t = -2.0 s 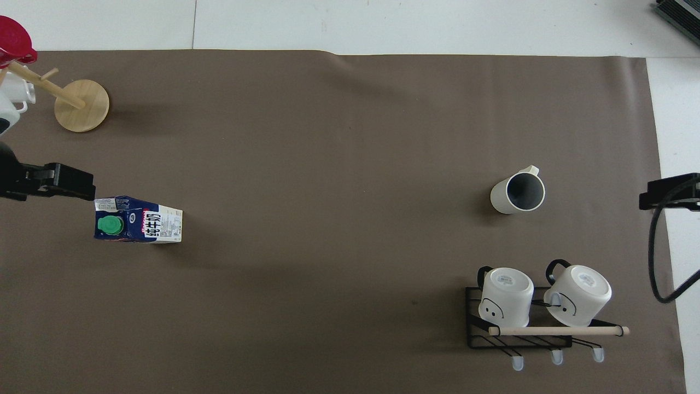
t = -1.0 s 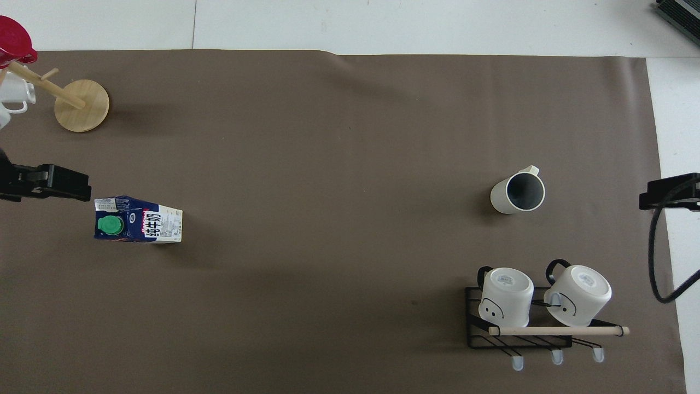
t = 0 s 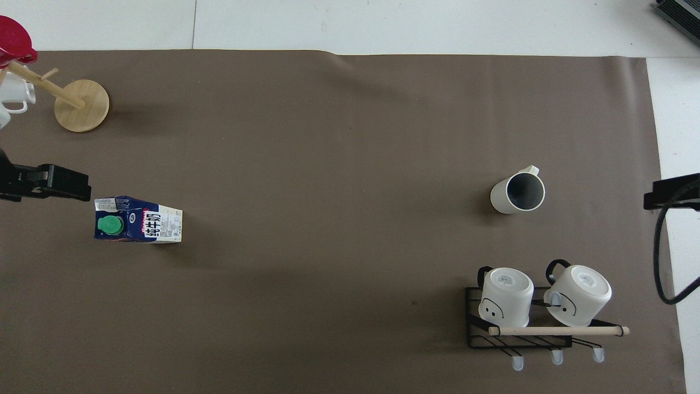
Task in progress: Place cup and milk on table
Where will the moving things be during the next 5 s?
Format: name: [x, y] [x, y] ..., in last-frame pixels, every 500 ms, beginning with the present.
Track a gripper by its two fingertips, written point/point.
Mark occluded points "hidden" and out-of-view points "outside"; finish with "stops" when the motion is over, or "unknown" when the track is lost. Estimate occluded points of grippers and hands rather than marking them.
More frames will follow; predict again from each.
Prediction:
white cup with dark interior: [517, 193] [517, 193] [517, 193] [517, 193] [517, 193] [517, 193] [518, 191] [518, 189] [511, 179] [458, 181] [430, 186]
robot's right gripper: outside/[654, 202] [693, 203]/[629, 196] [605, 176]/[551, 175] [550, 176]/[505, 177] [527, 180]/[487, 182] [517, 189]/[480, 191] [503, 190]/[490, 191] [498, 187]/[497, 187] [490, 172]/[488, 171] [442, 176]/[440, 175] [395, 192]/[393, 192]

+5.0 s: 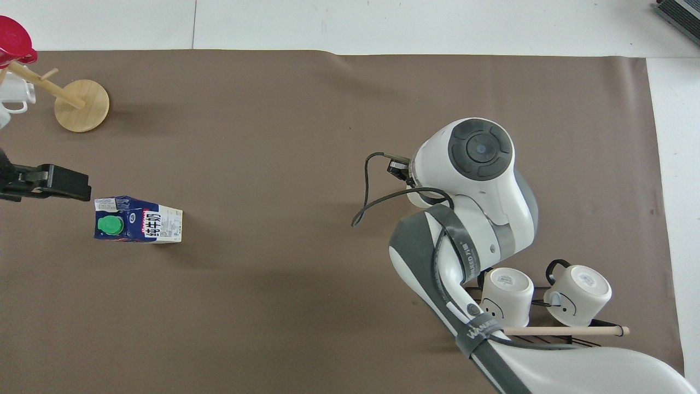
white cup with dark interior: [430, 186] hidden hidden hidden hidden hidden hidden [376, 210] stops
robot's left gripper: [82, 193]/[17, 194] [82, 193]/[17, 194] [82, 193]/[17, 194] [82, 193]/[16, 194] [83, 193]/[17, 195] [88, 199]/[24, 200] [118, 212]/[62, 213] [133, 216]/[81, 214] [136, 219]/[86, 215] stops
robot's right gripper: [399, 190]/[397, 189] [367, 197]/[365, 196] [359, 204]/[357, 203] [360, 205]/[358, 205] [360, 207]/[359, 206] [363, 208]/[355, 205] [379, 202]/[341, 190] [431, 182]/[387, 167] [513, 173]/[463, 161] [617, 183]/[561, 173] [665, 201]/[605, 187]

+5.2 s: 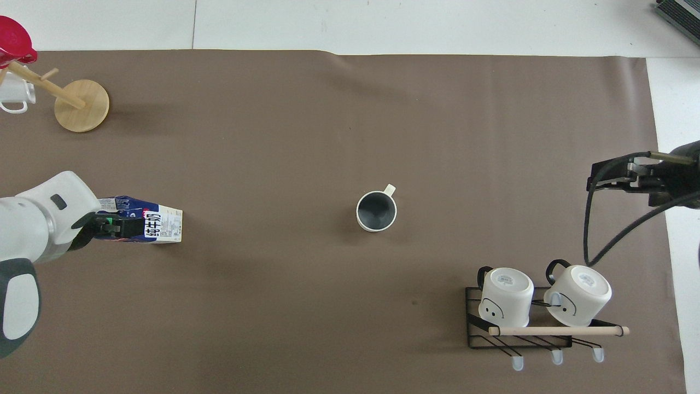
blue milk carton: [139, 220] [139, 220] [139, 220] [137, 213] [188, 208] [242, 210] [286, 211] [305, 205] stops
robot's left gripper: [139, 220]/[93, 217] [137, 220]/[98, 217] [134, 220]/[105, 217] [130, 211]/[100, 210] [187, 204]/[156, 205] [241, 202]/[209, 204] [286, 203]/[256, 206] [310, 196]/[281, 199] [314, 195]/[283, 197] [319, 195]/[280, 199] [316, 181]/[268, 190]
robot's right gripper: [670, 204]/[611, 189] [696, 201]/[632, 192] outside/[637, 194] stops

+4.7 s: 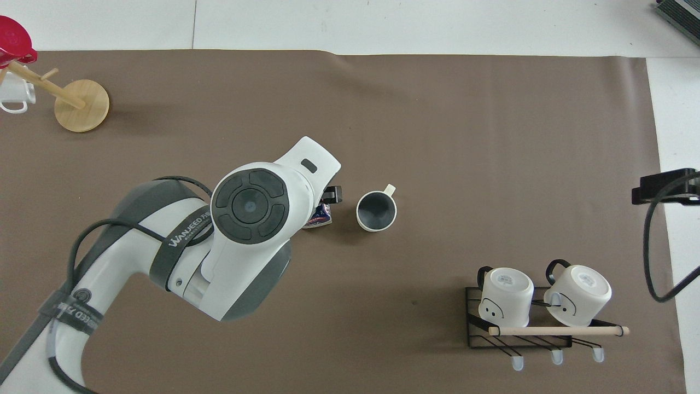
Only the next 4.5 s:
robot's left gripper: [323, 193]/[276, 198] [296, 171]/[246, 183] [214, 166]/[156, 171] [131, 176]/[69, 177] [90, 178]/[27, 179] [80, 177]/[16, 180] [92, 187]/[28, 186] [92, 192]/[28, 189] [92, 192]/[27, 190] [82, 191]/[17, 190]

